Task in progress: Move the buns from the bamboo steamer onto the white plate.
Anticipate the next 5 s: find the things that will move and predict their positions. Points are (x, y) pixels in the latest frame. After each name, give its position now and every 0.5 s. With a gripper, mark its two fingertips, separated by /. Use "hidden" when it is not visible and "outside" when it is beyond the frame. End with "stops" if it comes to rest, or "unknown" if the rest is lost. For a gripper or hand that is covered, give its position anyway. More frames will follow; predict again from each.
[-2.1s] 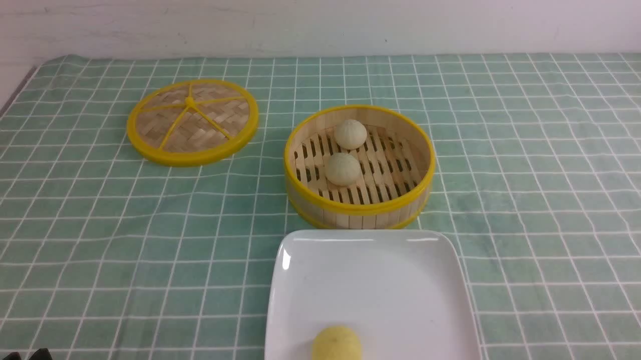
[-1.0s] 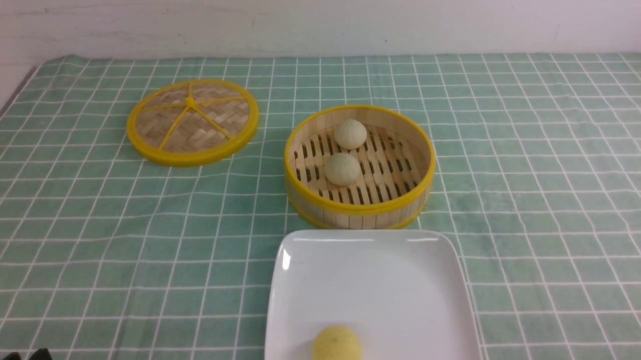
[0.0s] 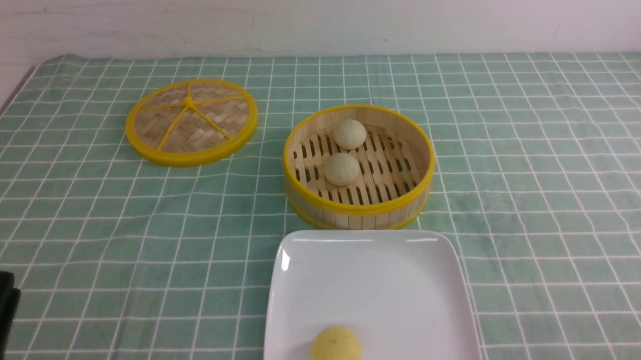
white bun: (343, 169) (343, 169) (343, 169) (343, 169) (342, 171) (340, 174) (327, 127) (348, 286) (340, 299) (326, 299) (329, 297)
robot's left gripper: outside (127, 290)/(127, 289) (262, 216)/(263, 216) (306, 157)/(330, 154) (315, 161)/(336, 158) (334, 171)/(346, 171) (323, 122)/(325, 122) (350, 291)/(353, 291) (321, 287)/(348, 288) (326, 171)/(328, 171) (331, 120)/(340, 119)

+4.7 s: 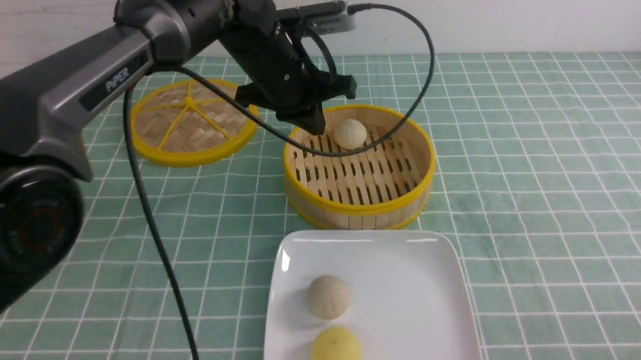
white bun: (351, 134) (351, 133) (350, 135) (341, 116) (354, 233) (376, 291) (385, 324) (379, 320) stops
robot's left gripper: (320, 128)/(320, 128) (329, 135)/(352, 132) (338, 141)/(350, 140) (335, 98)/(337, 98) (344, 226)/(346, 227) (387, 316)/(392, 318) (369, 278)/(399, 293) (361, 143)/(365, 145) (241, 254)/(241, 254) (238, 308)/(239, 309) (222, 335)/(225, 337)

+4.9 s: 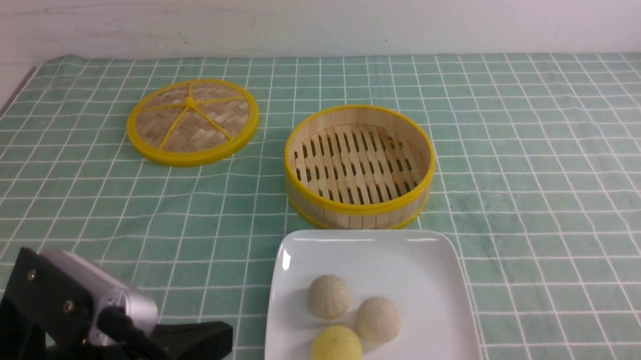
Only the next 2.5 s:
robot's left gripper: (223, 335)/(226, 336) (92, 321)/(96, 322) outside outside outside outside

